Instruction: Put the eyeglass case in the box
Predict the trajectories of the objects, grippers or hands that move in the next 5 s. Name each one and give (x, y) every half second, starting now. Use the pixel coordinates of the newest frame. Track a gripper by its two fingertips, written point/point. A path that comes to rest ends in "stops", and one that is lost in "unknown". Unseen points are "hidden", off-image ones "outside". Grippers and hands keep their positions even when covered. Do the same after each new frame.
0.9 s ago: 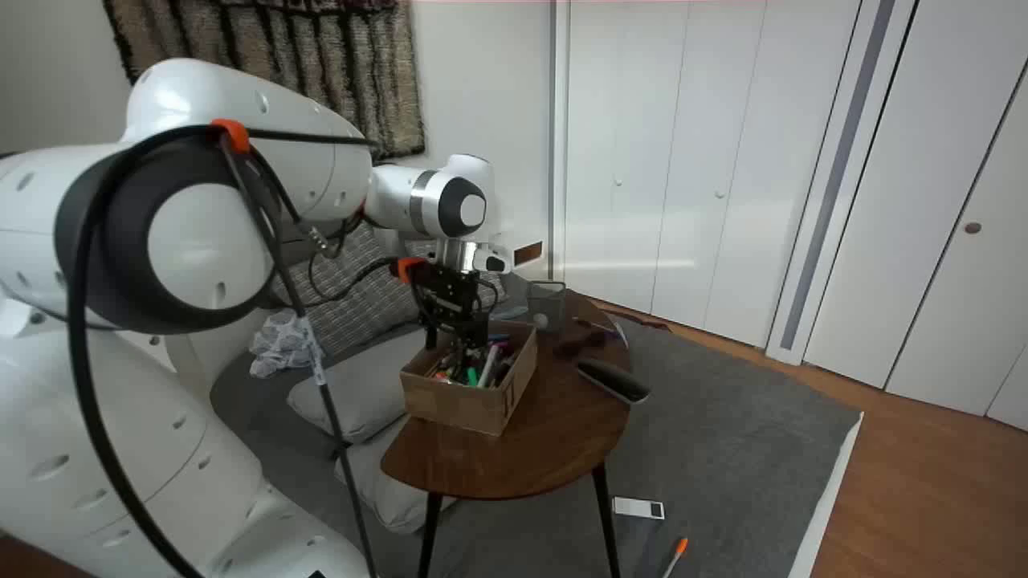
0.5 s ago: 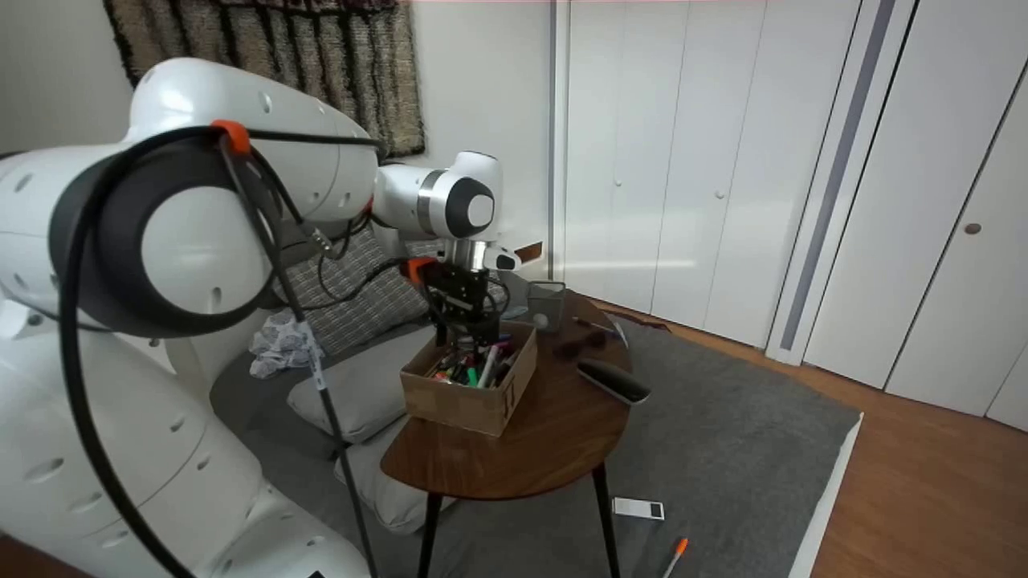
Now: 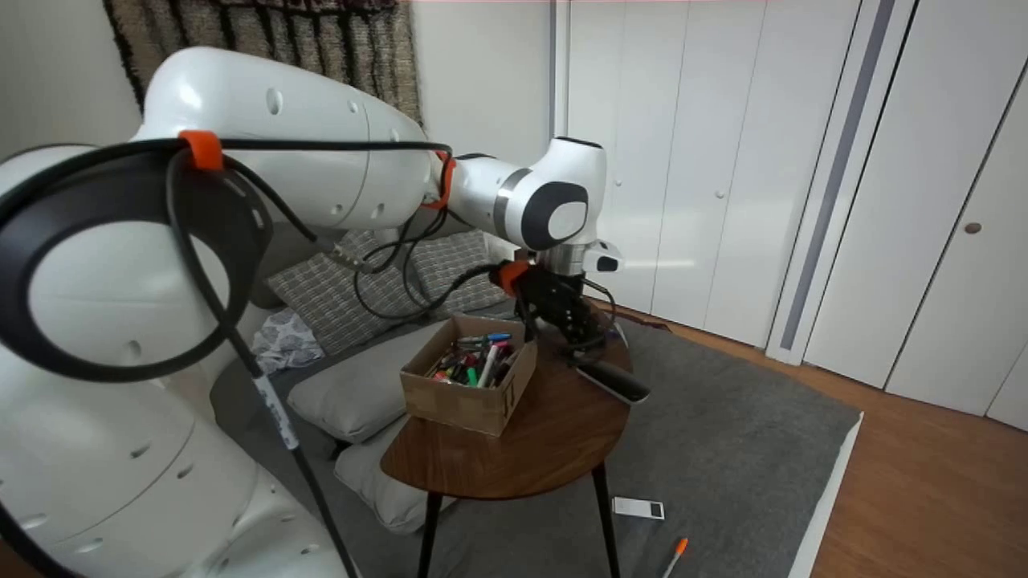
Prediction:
black eyeglass case: (612, 380) (612, 380) (612, 380) (612, 380) (612, 380) (612, 380) (612, 380) (613, 380) (606, 370) (580, 331) (514, 300)
gripper: (570, 364)/(531, 342) (619, 372)/(566, 360) (633, 368)/(578, 361) (633, 357)/(582, 358) (635, 352)/(594, 364) (630, 352)/(595, 367) (618, 358)/(586, 374) (616, 368)/(585, 383) (606, 370)/(584, 382) (582, 324)/(565, 341) (495, 296)/(486, 313)

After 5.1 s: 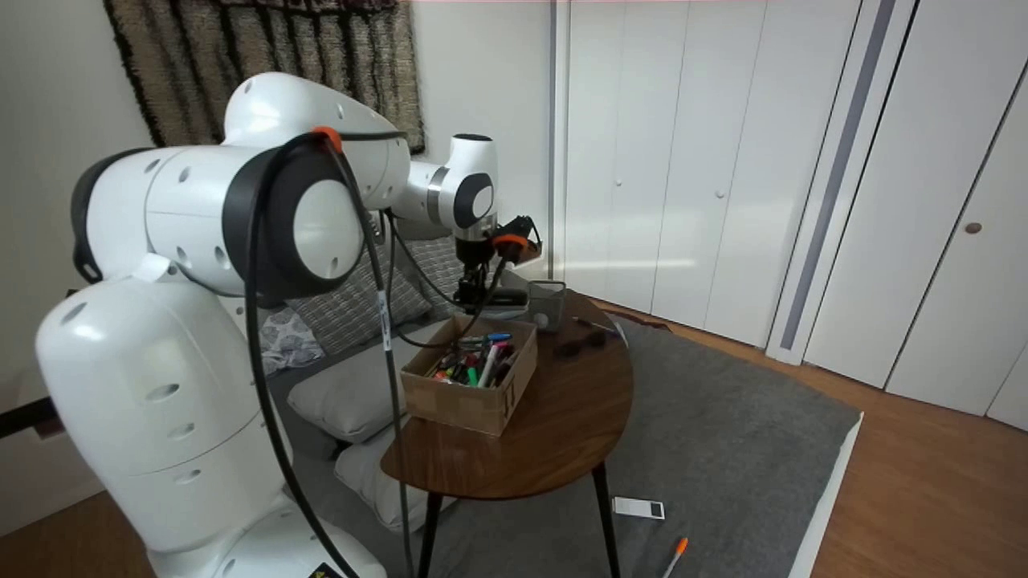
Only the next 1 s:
black eyeglass case: (493, 295) (491, 321) (477, 342)
gripper: (481, 296)/(473, 313) (481, 317)/(471, 334) (496, 312)/(483, 336)

